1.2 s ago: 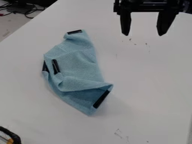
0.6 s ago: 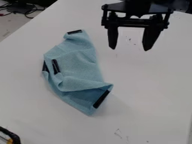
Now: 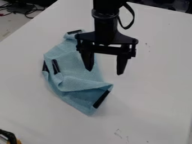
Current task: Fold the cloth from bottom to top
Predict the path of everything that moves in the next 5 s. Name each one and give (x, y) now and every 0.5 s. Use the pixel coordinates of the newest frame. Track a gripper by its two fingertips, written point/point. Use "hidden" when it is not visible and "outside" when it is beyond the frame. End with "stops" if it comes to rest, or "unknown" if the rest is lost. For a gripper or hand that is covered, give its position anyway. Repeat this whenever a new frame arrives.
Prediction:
light blue cloth: (76, 72) (76, 72) (76, 72) (76, 72) (76, 72) (75, 67) (74, 62) (75, 59) (75, 58) stops
black robot gripper: (90, 71)/(119, 75) (83, 86)/(111, 93) (85, 96)/(111, 103) (90, 99)/(113, 108) (95, 104)/(105, 108) (96, 90)/(104, 92) (98, 75)/(102, 77) (85, 46)/(89, 47) (74, 38)/(78, 39) (64, 36)/(69, 36) (60, 35)/(71, 36)

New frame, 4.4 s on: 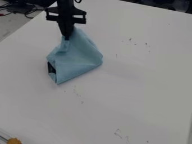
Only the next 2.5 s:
black robot gripper: (65, 36)/(69, 37) (61, 35)/(71, 36) (57, 34)/(73, 35) (57, 33)/(78, 34) (75, 34)/(98, 34) (93, 36)/(118, 35)

